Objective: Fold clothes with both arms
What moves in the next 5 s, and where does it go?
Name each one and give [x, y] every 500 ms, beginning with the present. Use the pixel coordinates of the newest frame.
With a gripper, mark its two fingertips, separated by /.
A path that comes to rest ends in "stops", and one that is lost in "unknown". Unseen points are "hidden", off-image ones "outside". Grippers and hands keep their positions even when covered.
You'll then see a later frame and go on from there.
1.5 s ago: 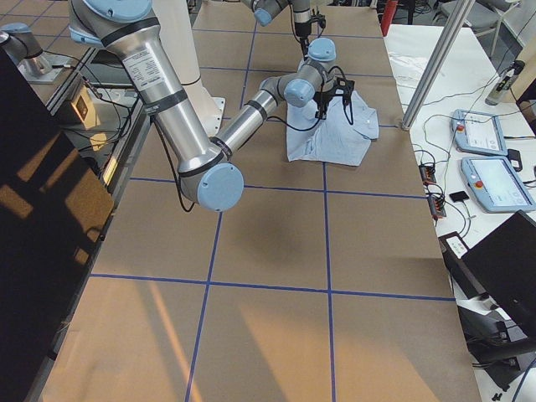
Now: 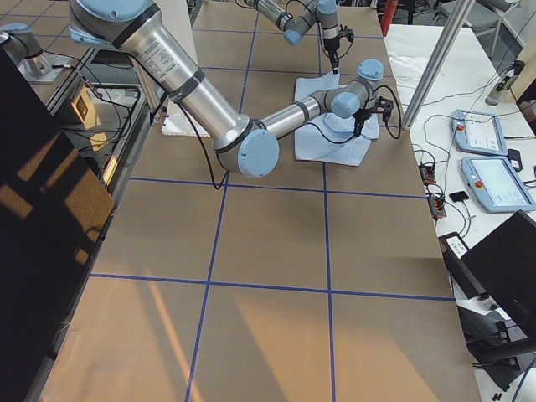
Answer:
light blue shirt: [332, 122] [332, 123] [332, 124] [332, 124] [332, 124] [332, 124] [332, 124] [329, 127] [320, 131] [302, 136] [284, 142]
robot's left gripper: [335, 74]/[335, 74] [338, 69]/[340, 72] [338, 61]/[343, 68] [338, 60]/[343, 66] [338, 58]/[342, 64] [337, 58]/[342, 64] [337, 57]/[342, 63] [337, 56]/[342, 62] [335, 54]/[341, 59] [330, 58]/[336, 63] [319, 65]/[324, 71]
robot's right gripper: [356, 135]/[356, 135] [359, 132]/[357, 141] [343, 136]/[342, 153] [309, 144]/[307, 161] [300, 148]/[299, 163] [301, 154]/[301, 163] [301, 159]/[301, 159] [296, 159]/[296, 159] [266, 161]/[266, 161] [222, 148]/[222, 149] [214, 133]/[215, 143]

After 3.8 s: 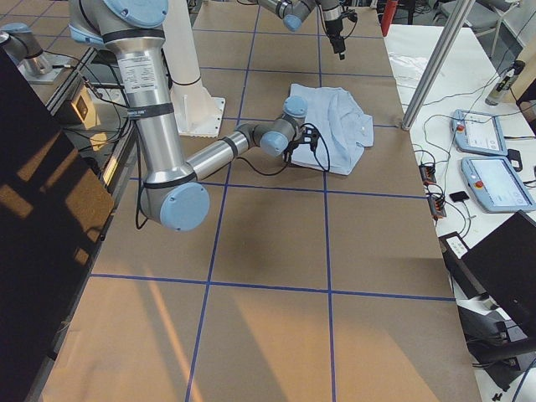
light blue shirt: [327, 128] [309, 134] [291, 140] [278, 144] [278, 144] [278, 144] [281, 142] [287, 139] [293, 135] [299, 133] [305, 132]
robot's left gripper: [336, 54]/[341, 60] [333, 55]/[339, 60] [326, 61]/[331, 67] [302, 77]/[307, 83] [286, 92]/[291, 99] [286, 94]/[291, 101] [287, 96]/[290, 101] [289, 98]/[290, 98] [317, 92]/[318, 92] [348, 96]/[348, 96] [358, 100]/[358, 100]
robot's right gripper: [281, 161]/[281, 161] [240, 155]/[240, 156] [209, 140]/[209, 144] [235, 122]/[235, 139] [254, 115]/[254, 133] [256, 112]/[257, 131] [258, 113]/[258, 132] [259, 113]/[260, 132] [262, 113]/[262, 132] [266, 114]/[266, 133] [269, 113]/[269, 132]

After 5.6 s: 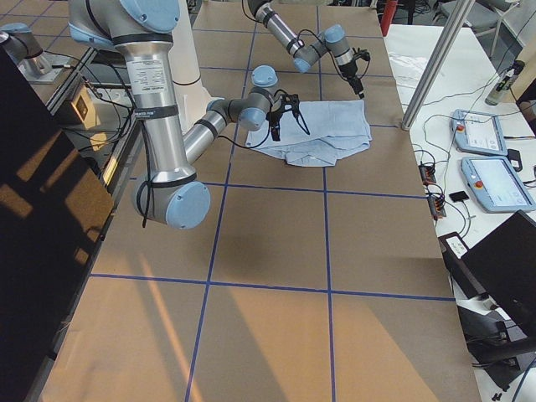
robot's left gripper: [358, 96]/[361, 99] [347, 80]/[351, 85] [343, 75]/[347, 81] [342, 75]/[347, 81] [342, 76]/[346, 81] [341, 76]/[345, 80] [310, 80]/[315, 84] [266, 89]/[271, 95] [250, 100]/[255, 106] [249, 102]/[254, 108] [249, 104]/[253, 109]
robot's right gripper: [277, 121]/[277, 139] [287, 128]/[290, 144] [289, 136]/[295, 149] [290, 138]/[297, 150] [298, 146]/[306, 158] [310, 154]/[319, 167] [305, 141]/[313, 156] [297, 133]/[300, 150] [294, 130]/[296, 148] stops

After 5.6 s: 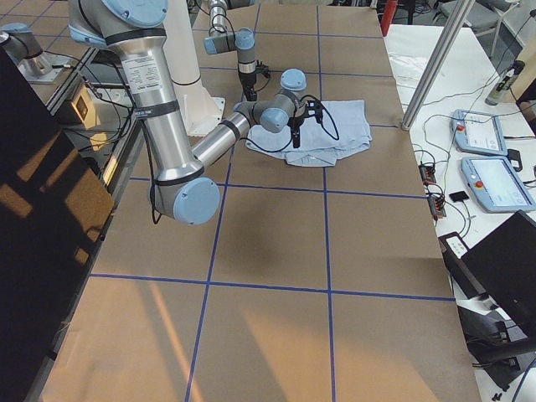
light blue shirt: [311, 131] [311, 131] [311, 131] [311, 131] [311, 131] [311, 131] [311, 130] [311, 130] [312, 129] [304, 129] [293, 130]
robot's left gripper: [249, 106]/[252, 109] [251, 107]/[251, 107] [253, 105]/[253, 105] [254, 105]/[254, 105] [254, 105]/[254, 105] [254, 105]/[254, 105] [254, 105]/[254, 105] [254, 105]/[254, 105] [253, 102]/[253, 102] [245, 95]/[245, 95] [226, 83]/[226, 83]
robot's right gripper: [294, 129]/[296, 147] [292, 128]/[293, 146] [278, 123]/[274, 140] [263, 129]/[255, 144] [255, 136]/[247, 149] [255, 138]/[247, 151] [254, 140]/[249, 149] [255, 142]/[255, 142] [255, 136]/[255, 136] [245, 124]/[245, 124] [225, 112]/[225, 112]

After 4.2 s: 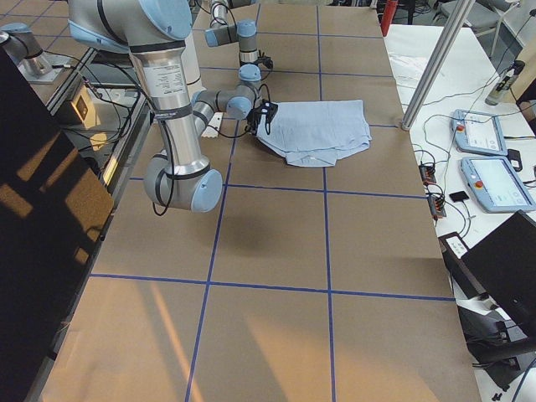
light blue shirt: [312, 129] [299, 130] [292, 129] [290, 129] [291, 129] [295, 130] [297, 130] stops
robot's left gripper: [251, 100]/[251, 100] [237, 92]/[237, 92] [222, 78]/[223, 78] [246, 73]/[246, 73] [282, 76]/[282, 76] [305, 85]/[305, 85] [316, 92]/[316, 92] [320, 94]/[320, 94] [326, 84]/[333, 86] [320, 74]/[329, 78] [318, 49]/[321, 55]
robot's right gripper: [254, 133]/[254, 133] [235, 118]/[235, 118] [226, 110]/[226, 110] [255, 104]/[254, 105] [285, 107]/[285, 107] [308, 115]/[308, 116] [320, 126]/[319, 126] [324, 128]/[324, 129] [330, 120]/[327, 131] [324, 110]/[321, 126] [326, 130]/[329, 146]

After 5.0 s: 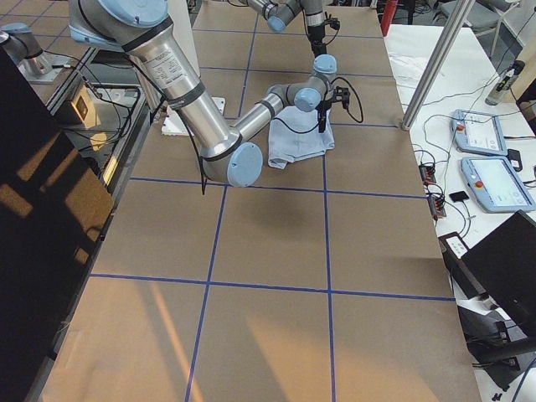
robot's left gripper: [319, 48]/[321, 54] [328, 13]/[327, 22] outside outside outside outside/[301, 1] outside/[300, 1] stops
robot's right gripper: [326, 131]/[330, 147] [342, 165]/[352, 183] [336, 213]/[345, 238] [320, 241]/[327, 268] [310, 252]/[314, 280] [309, 251]/[312, 280] [305, 252]/[307, 281] [303, 253]/[305, 282] [306, 247]/[307, 276] [301, 250]/[301, 279] [299, 252]/[298, 281]

